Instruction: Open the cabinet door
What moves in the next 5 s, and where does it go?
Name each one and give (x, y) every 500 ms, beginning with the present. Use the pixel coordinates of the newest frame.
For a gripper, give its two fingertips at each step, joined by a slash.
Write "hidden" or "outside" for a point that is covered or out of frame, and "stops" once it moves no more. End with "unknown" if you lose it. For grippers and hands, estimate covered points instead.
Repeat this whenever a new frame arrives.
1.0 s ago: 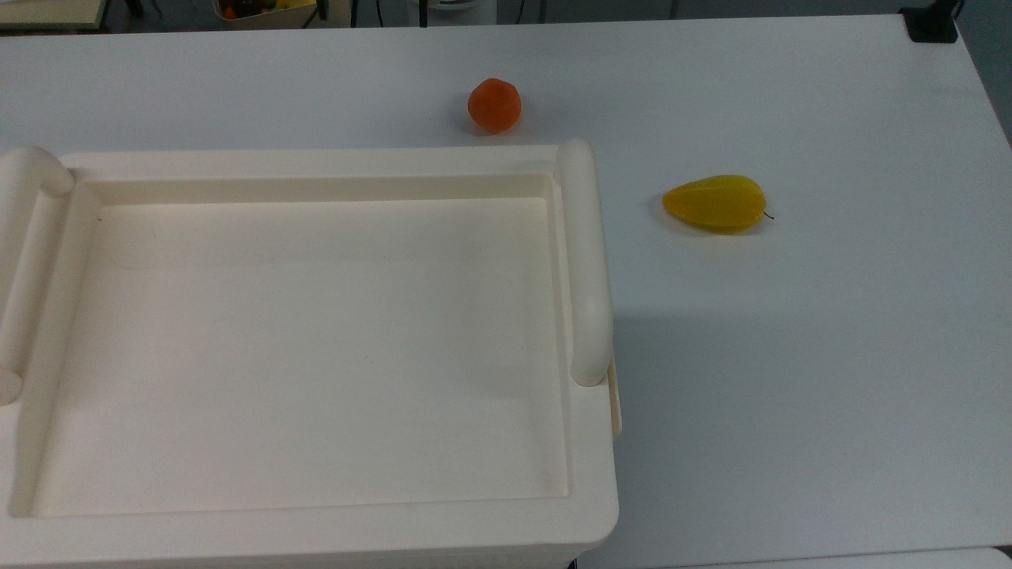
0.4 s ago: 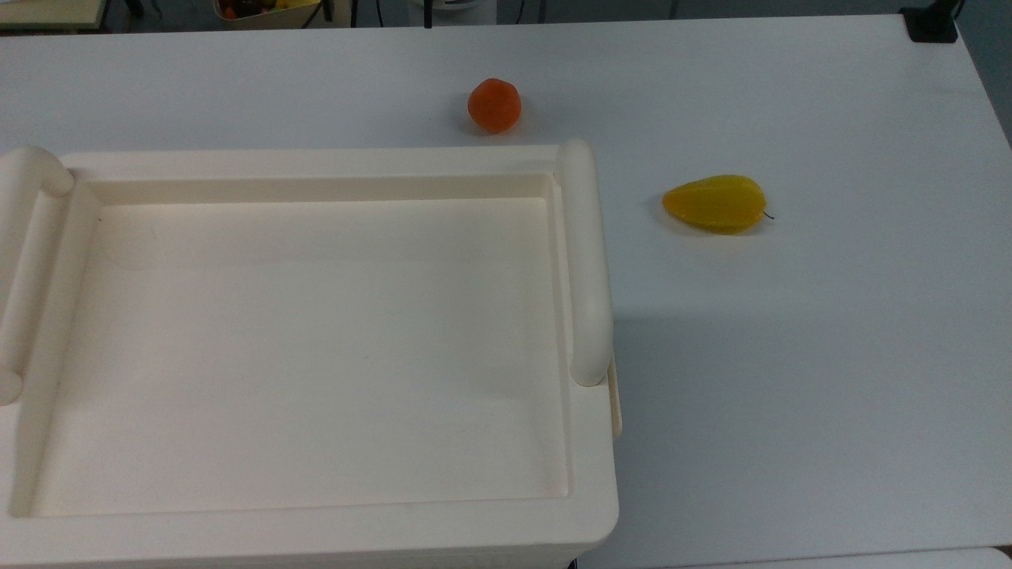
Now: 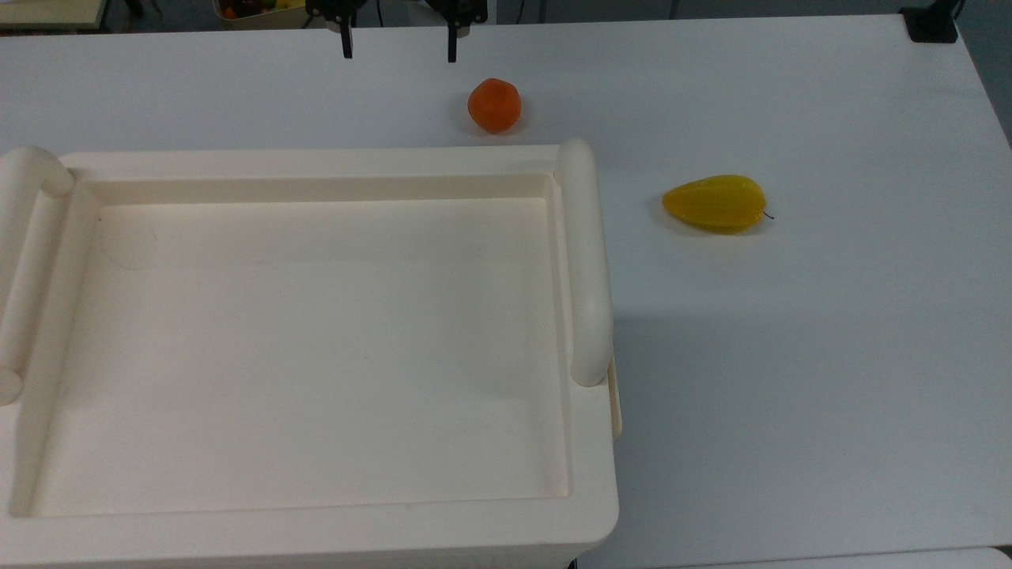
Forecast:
cream cabinet door: hidden hidden hidden hidden hidden hidden hidden hidden (351, 179) (347, 169) (342, 160)
gripper: (357, 54)/(449, 57) (405, 150)/(503, 148) (427, 195)/(521, 194) (466, 209)/(507, 208) (464, 211)/(503, 211) (477, 218)/(517, 217) (481, 220)/(509, 220) (489, 204)/(505, 204) (476, 170)/(494, 170) (426, 116)/(514, 118) (402, 36)/(513, 41)

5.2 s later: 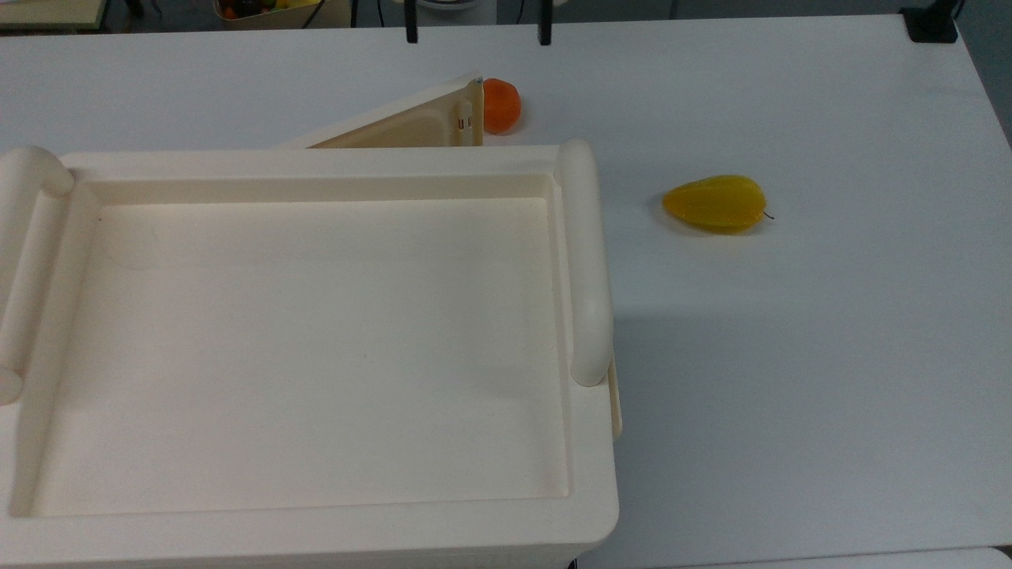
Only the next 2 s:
cream cabinet door: (340, 158) (319, 138) (282, 112) (227, 97) (190, 92)
gripper: (421, 45)/(539, 47) (459, 95)/(567, 94) (397, 50)/(496, 58) (393, 66)/(483, 76) (362, 49)/(448, 59)

